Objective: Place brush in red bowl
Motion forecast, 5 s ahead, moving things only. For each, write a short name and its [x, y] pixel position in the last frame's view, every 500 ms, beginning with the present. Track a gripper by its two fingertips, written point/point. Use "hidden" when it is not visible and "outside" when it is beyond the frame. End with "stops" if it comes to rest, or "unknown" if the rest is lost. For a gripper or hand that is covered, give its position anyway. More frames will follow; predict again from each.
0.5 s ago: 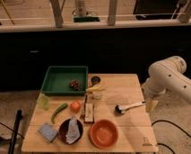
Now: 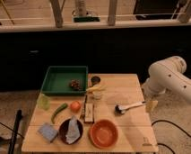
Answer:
robot's right gripper: [149, 112]/[143, 90] [149, 112]/[143, 90] [149, 112]/[143, 90] [147, 114]/[140, 92] [144, 113]/[137, 93] [142, 114]/[134, 94] [141, 115]/[134, 96] [141, 117]/[134, 98] [140, 118]/[133, 100] [140, 119]/[133, 101] [139, 120]/[133, 102]

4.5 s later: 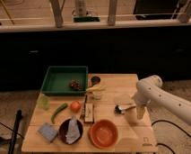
white dish brush with black bristles: [128, 108] [129, 109] [130, 110] [131, 111] [131, 111] [132, 112] [133, 113] [134, 114] [134, 115] [135, 116] [136, 117]
robot's right gripper: [140, 119]/[133, 101] [139, 120]/[133, 102] [139, 121]/[133, 103] [139, 121]/[133, 105] [138, 119]/[134, 109] [138, 114]/[137, 112] [142, 113]/[141, 111] [144, 114]/[143, 112] [145, 115]/[144, 113] [144, 117]/[143, 115] [142, 118]/[141, 116]

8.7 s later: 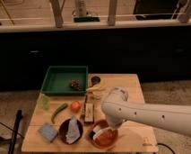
robot's right gripper: [113, 130]/[112, 128] [112, 129]/[110, 127] [110, 129]/[109, 127] [109, 130]/[108, 128] [111, 133]/[107, 125] [115, 139]/[104, 119] [115, 140]/[104, 119] [116, 140]/[105, 119] [116, 140]/[105, 119] [116, 139]/[105, 118] [116, 138]/[104, 118]

